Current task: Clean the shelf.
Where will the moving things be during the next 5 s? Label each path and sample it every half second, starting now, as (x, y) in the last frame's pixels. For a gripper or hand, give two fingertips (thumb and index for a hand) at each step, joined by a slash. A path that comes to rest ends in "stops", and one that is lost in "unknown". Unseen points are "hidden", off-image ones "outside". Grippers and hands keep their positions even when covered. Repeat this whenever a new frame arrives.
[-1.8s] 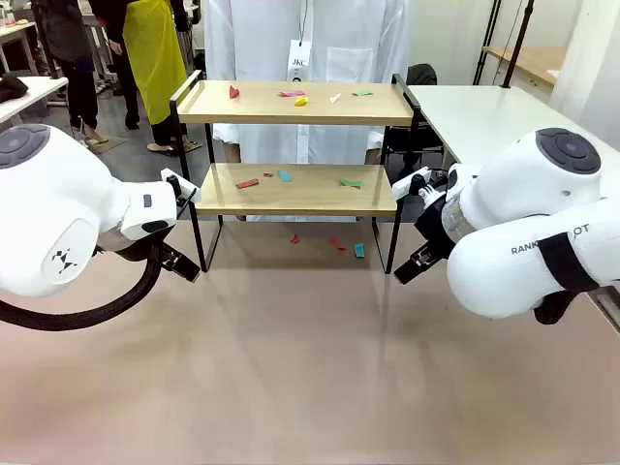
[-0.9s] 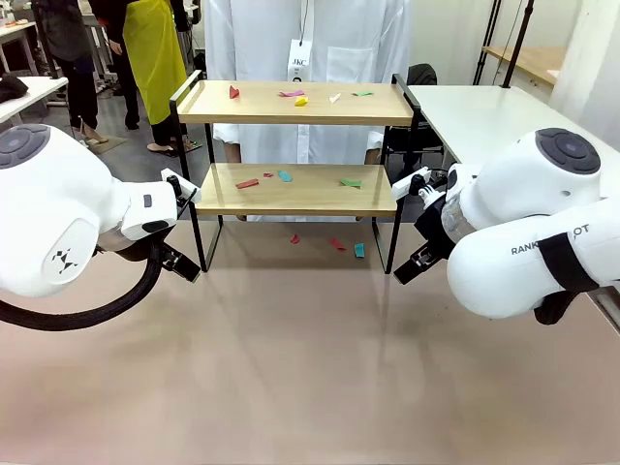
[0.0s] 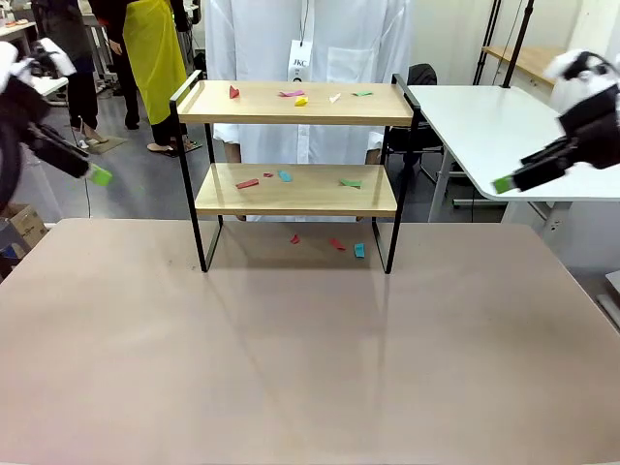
turquoise microfiber duster: hidden hidden hidden hidden hidden hidden hidden hidden hidden (207, 145) (171, 135)
hand on the left: (248, 203)/(243, 220) (248, 203)/(243, 220) (248, 203)/(243, 220) (248, 203)/(243, 220) (248, 203)/(243, 220) (248, 203)/(243, 220) (248, 203)/(243, 220) (247, 203)/(242, 220) (237, 193)/(231, 208) (195, 158)/(185, 168) (154, 129)/(141, 136)
robot's left gripper: (102, 178)/(83, 157) (65, 191)/(60, 171) (64, 190)/(57, 169) (70, 184)/(72, 168) (57, 174)/(69, 160) (49, 170)/(64, 157) (51, 170)/(66, 156) stops
robot's right gripper: (519, 168)/(487, 188) (571, 181)/(550, 203) (568, 180)/(545, 202) (585, 177)/(568, 198) (570, 161)/(560, 180) (573, 161)/(566, 178) stops

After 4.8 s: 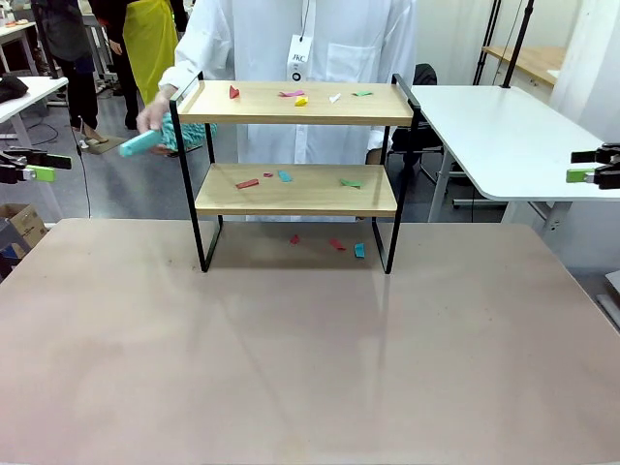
turquoise microfiber duster: (171, 136) (169, 134) (166, 134) (161, 134) (157, 135) (155, 135) (155, 136) (155, 136) (154, 136) (154, 137) (159, 139)
hand on the left: (156, 129)/(143, 136) (151, 129)/(138, 136) (145, 130)/(133, 138) (141, 133)/(129, 141) (137, 135)/(125, 144) (134, 137)/(123, 146) stops
hand on the right: (359, 201)/(362, 216) (368, 197)/(371, 212) (371, 195)/(374, 211) (365, 197)/(368, 213) (359, 199)/(362, 214) stops
robot's left gripper: (53, 174)/(67, 160) (53, 174)/(67, 160) (53, 174)/(67, 160) (54, 169)/(67, 157) (91, 102)/(81, 94) (126, 125)/(100, 110) (124, 141)/(96, 122) (127, 146)/(95, 128) (130, 167)/(98, 150) (122, 167)/(114, 162) (120, 164)/(113, 160)

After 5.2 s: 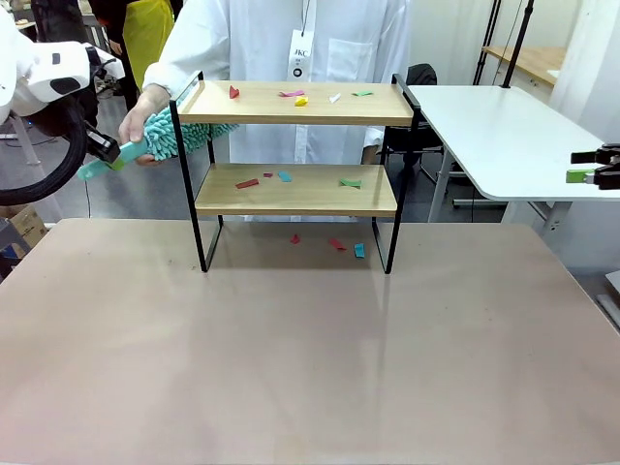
turquoise microfiber duster: (162, 140) (153, 136) (156, 137) (136, 133) (88, 149) (54, 202) (72, 253) (96, 277) stops
hand on the left: (136, 140)/(125, 148) (135, 130)/(116, 141) (224, 184)/(217, 200) (243, 195)/(238, 213) (243, 196)/(238, 213) (243, 196)/(238, 213) (242, 196)/(237, 213) (242, 196)/(237, 213) (269, 173)/(263, 187) (311, 150)/(302, 164) (348, 147)/(334, 170)
robot's left gripper: (116, 162)/(111, 160) (110, 157)/(105, 155) (113, 159)/(108, 157) (105, 158)/(100, 155) (5, 133)/(2, 128) outside outside outside outside stops

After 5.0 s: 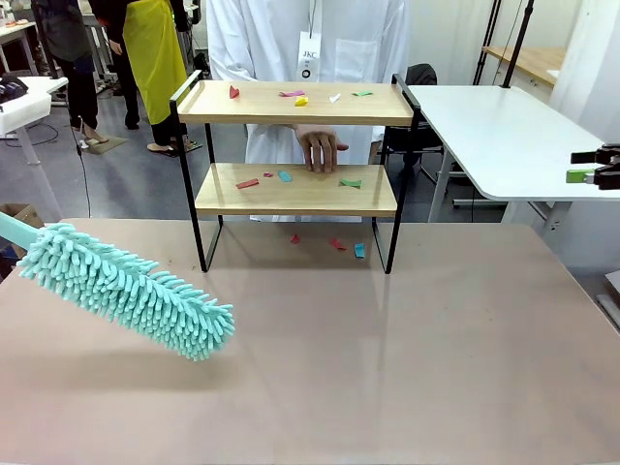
turquoise microfiber duster: (96, 276) (96, 276) (96, 276) (151, 256) (210, 236) (250, 220) (279, 214) (313, 202) (338, 181) (354, 174) (367, 178)
hand on the left: (348, 147)/(334, 170) (346, 153)/(335, 170) (343, 155)/(337, 169) (342, 156)/(336, 169) (341, 157)/(335, 169) (327, 152)/(324, 164) (287, 165)/(284, 180) (246, 194)/(241, 211) outside outside outside
hand on the right: (360, 196)/(363, 212) (371, 194)/(374, 210) (375, 192)/(378, 208) (368, 194)/(371, 211) (361, 196)/(364, 213) (357, 197)/(360, 213) (356, 198)/(358, 213) (356, 198)/(358, 213) outside outside outside
robot's left gripper: outside outside outside outside (56, 219)/(60, 215) (168, 225)/(165, 223) (176, 228)/(172, 226) (260, 230)/(254, 228) (302, 214)/(295, 213) (332, 214)/(324, 213) (358, 216)/(350, 216)

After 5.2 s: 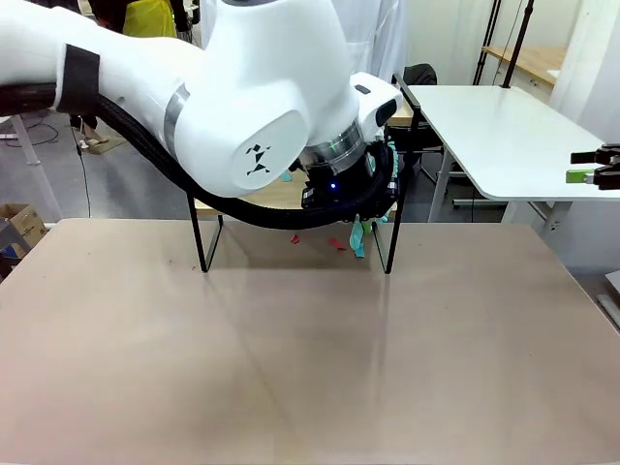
turquoise microfiber duster: (371, 181) (373, 184) (360, 185) (330, 186) (288, 188) (235, 188) (202, 183) (207, 170) (225, 173) (268, 187) (273, 226)
blue paper scrap: (284, 175) hidden hidden hidden hidden hidden hidden (178, 264) stops
robot's left gripper: (363, 222)/(355, 223) (364, 230)/(356, 230) (354, 232)/(346, 233) (331, 236)/(323, 236) (281, 240)/(274, 240) (227, 245)/(220, 245) (183, 239)/(176, 239) (189, 219)/(180, 218) (210, 212)/(202, 210) (218, 219)/(212, 217) (180, 249)/(177, 245)

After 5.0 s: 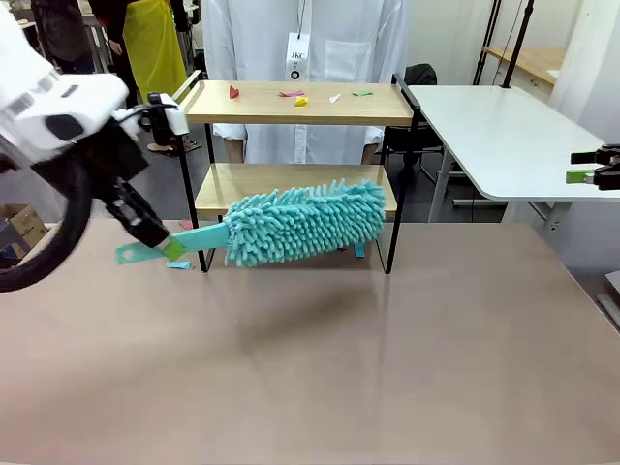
turquoise microfiber duster: (273, 226) (232, 236) (131, 267) (131, 274) (128, 270) (128, 270) (128, 270) (128, 270) (128, 270) (130, 270) (209, 268)
hand on the left: (247, 196)/(242, 213) (247, 196)/(242, 213) (247, 196)/(242, 213) (247, 196)/(242, 213) (253, 197)/(247, 215) (272, 202)/(267, 220) (314, 208)/(311, 228) (331, 210)/(329, 232) stops
hand on the right: (356, 198)/(358, 213) (356, 198)/(358, 213) (356, 198)/(358, 213) (356, 198)/(358, 213) (356, 198)/(358, 213) (356, 197)/(359, 213) (360, 193)/(363, 209) outside (372, 191)/(375, 207) (375, 190)/(378, 206) (370, 191)/(373, 208)
robot's left gripper: (180, 249)/(177, 245) (116, 241)/(117, 237) outside (7, 230)/(11, 225) (2, 226)/(5, 221) (2, 226)/(6, 221) (2, 226)/(6, 221) (2, 226)/(6, 221) (2, 226)/(6, 221) (3, 227)/(7, 222) (88, 250)/(88, 245)

